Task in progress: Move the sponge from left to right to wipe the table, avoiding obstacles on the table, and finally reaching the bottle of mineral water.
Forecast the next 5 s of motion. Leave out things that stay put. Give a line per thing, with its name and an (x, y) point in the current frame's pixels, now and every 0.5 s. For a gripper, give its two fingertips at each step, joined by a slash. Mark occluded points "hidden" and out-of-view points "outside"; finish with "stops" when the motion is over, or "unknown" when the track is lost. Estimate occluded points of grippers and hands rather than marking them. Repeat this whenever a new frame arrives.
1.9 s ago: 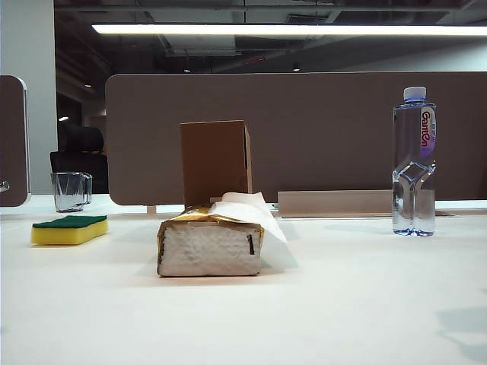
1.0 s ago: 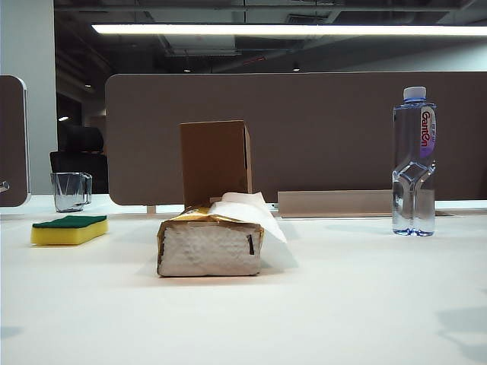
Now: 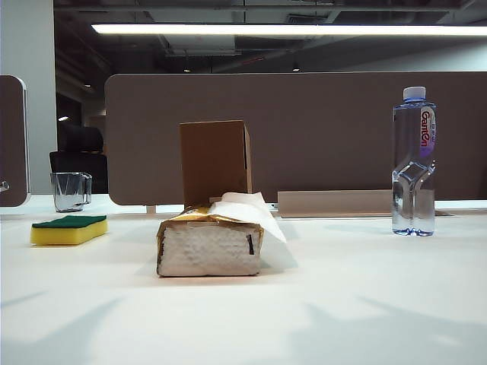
yellow and green sponge: (69, 230) (69, 230) (69, 230) (69, 230) (69, 230) (67, 230) (65, 230) (65, 230) (64, 230) (60, 231) (49, 235)
robot's left gripper: outside outside (49, 77)/(95, 53) (40, 172)/(86, 152) (50, 207)/(94, 193) (47, 229)/(92, 216) (55, 231)/(85, 224) (66, 228)/(68, 228) (64, 232)/(66, 232) (60, 238)/(62, 238) (51, 241)/(53, 241)

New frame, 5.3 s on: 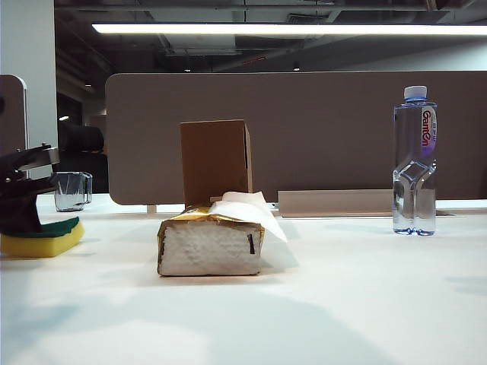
yellow and green sponge: (41, 238) (24, 246) (6, 256) (2, 263) (2, 269) (2, 274) (2, 274) (18, 285) (45, 298) (130, 298) (178, 297)
robot's left gripper: (43, 245)/(45, 244) (26, 254)/(28, 253) outside outside outside outside outside outside (49, 305)/(52, 303) (139, 305)/(143, 303) (187, 301)/(190, 299)

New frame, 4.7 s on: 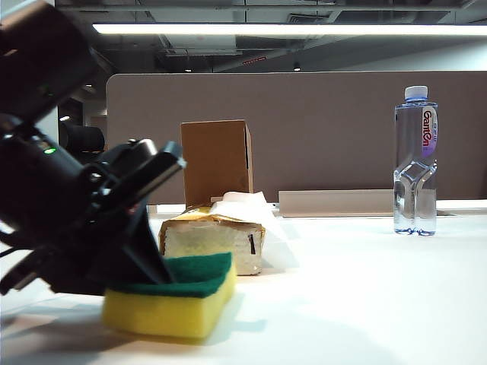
yellow and green sponge: (169, 297) (184, 298) stops
robot's left gripper: (175, 303)/(178, 301) (183, 303)/(205, 289) (180, 303)/(219, 277) (161, 299)/(204, 273) (150, 252)/(188, 229) (83, 203)/(118, 191) outside/(15, 108) outside outside outside outside
robot's right gripper: outside outside outside outside outside outside outside outside outside/(407, 37) (272, 53)/(336, 134) (212, 186)/(281, 247)

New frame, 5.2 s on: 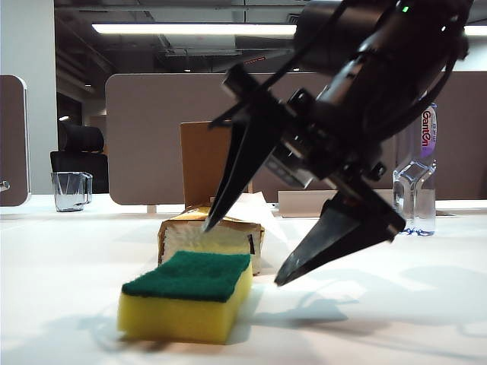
yellow and green sponge: (185, 298) (183, 298) (186, 296) (195, 291) (215, 289) (255, 287) (300, 285) (346, 284) (406, 280) (471, 271) (484, 263)
robot's right gripper: (202, 229)/(272, 283) (192, 254)/(257, 299) (194, 279)/(234, 304) (225, 300)/(227, 301) (231, 304)/(233, 305) (277, 316)/(279, 317) (329, 309)/(331, 310) (374, 303)/(376, 304) (412, 305)/(414, 306) outside outside

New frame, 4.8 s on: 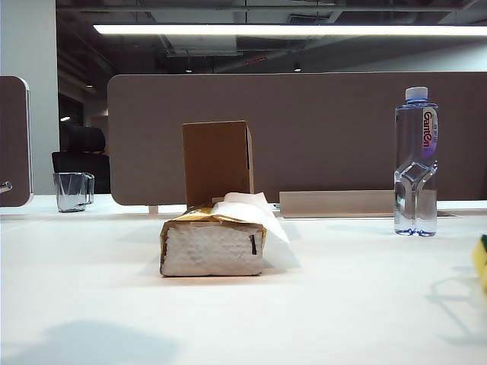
yellow and green sponge: (483, 265) (484, 261) (482, 258) (475, 249) (465, 241) (455, 237) (439, 235) (432, 235) (442, 236) (447, 236) (447, 236)
robot's right gripper: outside outside outside outside (480, 262)/(482, 263) (465, 252)/(467, 253) (450, 246)/(468, 253) (444, 239)/(476, 252) (468, 220)/outside (463, 209)/outside (458, 149)/outside

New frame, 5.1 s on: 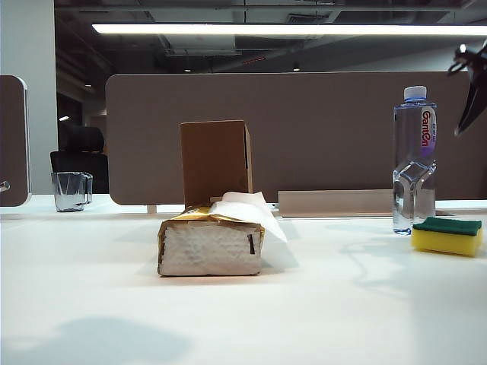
robot's right gripper: (459, 136)/outside (472, 64)/outside outside outside outside outside outside outside outside outside outside

